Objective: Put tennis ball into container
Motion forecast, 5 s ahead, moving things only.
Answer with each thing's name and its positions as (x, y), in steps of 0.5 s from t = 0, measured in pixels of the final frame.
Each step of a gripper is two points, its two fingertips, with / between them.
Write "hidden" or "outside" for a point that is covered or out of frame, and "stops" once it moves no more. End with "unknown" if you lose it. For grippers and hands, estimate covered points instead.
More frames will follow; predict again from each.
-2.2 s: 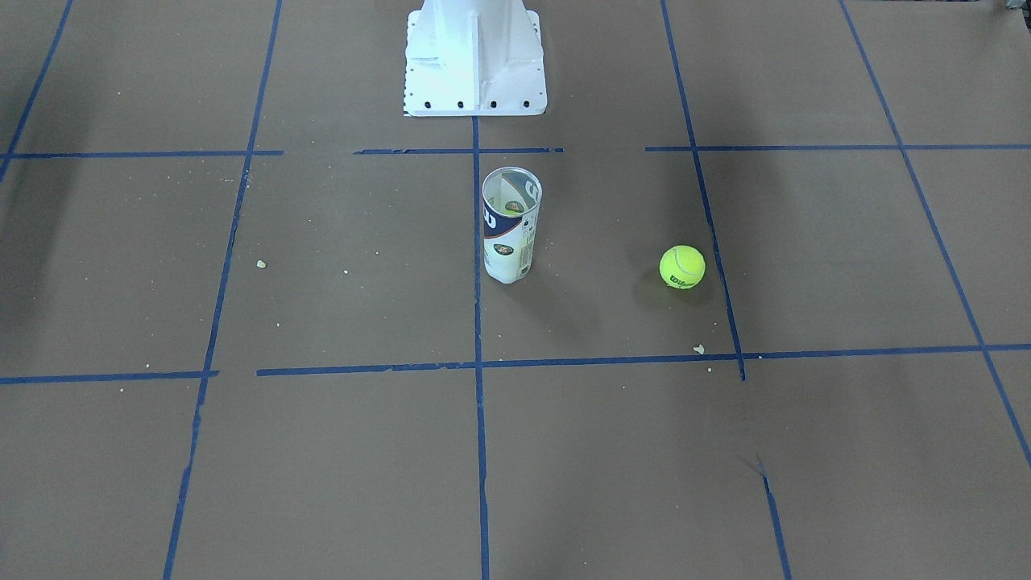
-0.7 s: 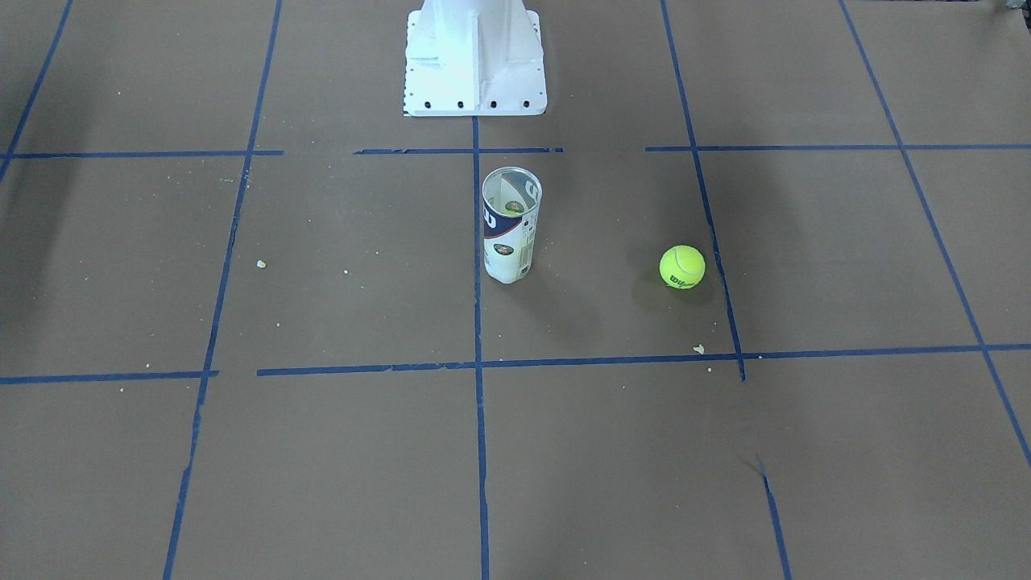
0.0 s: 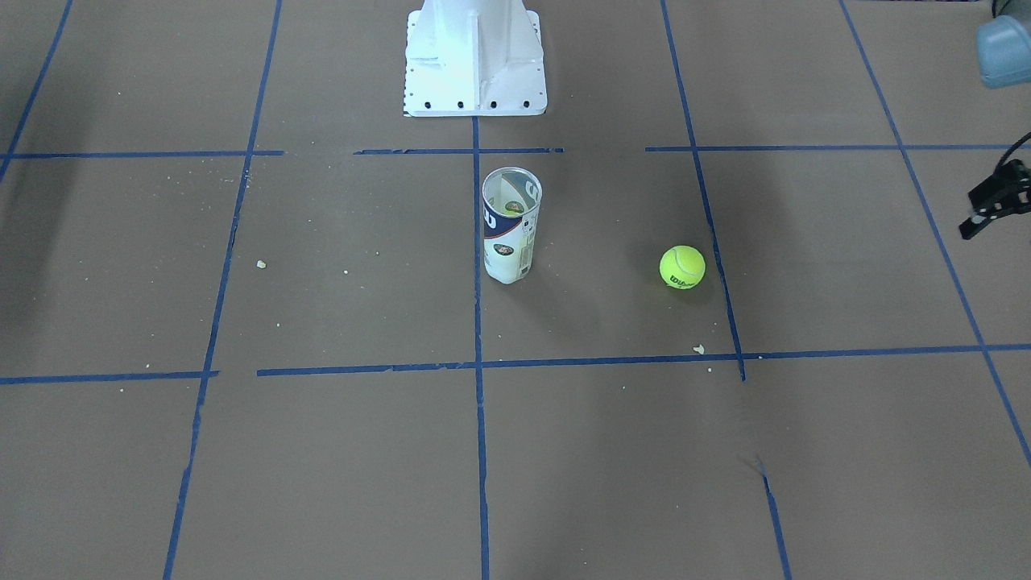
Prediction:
yellow tennis ball: (681, 267) (681, 267) (681, 267) (681, 267) (681, 267) (684, 241) (686, 212) (678, 187) (615, 185) (552, 183) (514, 188)
robot's left gripper: (988, 260)/(921, 248) (812, 276)/(750, 273) (734, 278)/(679, 277) (718, 277)/(664, 277) (704, 274)/(652, 276) (692, 274)/(655, 275) (694, 243)/(655, 244) (701, 182)/(656, 186) (603, 162)/(559, 173) (532, 170)/(488, 186) (532, 169)/(487, 186)

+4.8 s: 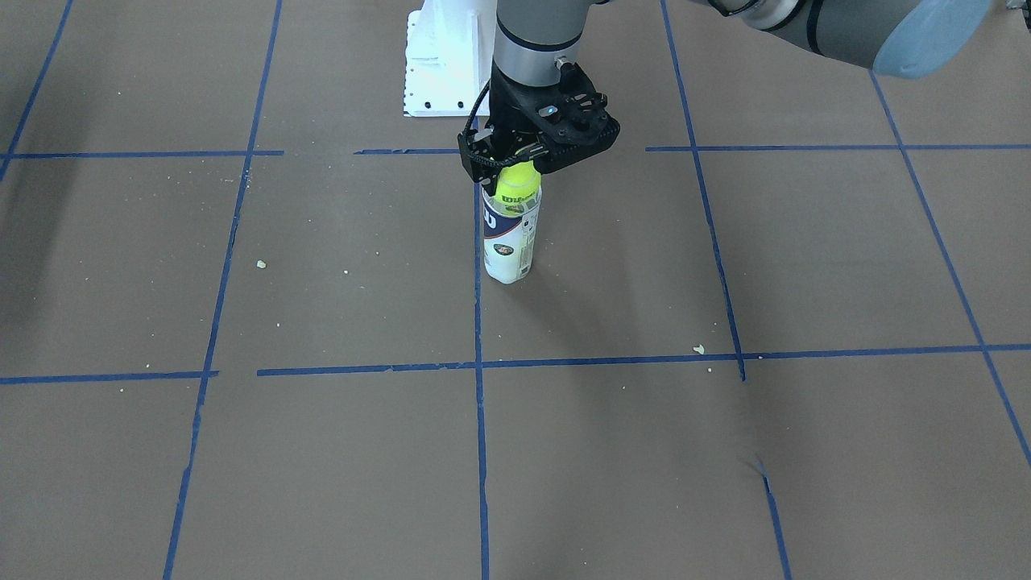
yellow tennis ball: (515, 182) (513, 195) stops
robot's left gripper: (531, 170)/(487, 187) (536, 164)/(482, 184) (552, 157)/(488, 175) (646, 184)/(578, 188) (835, 237)/(761, 228) outside/(982, 237) outside outside stops

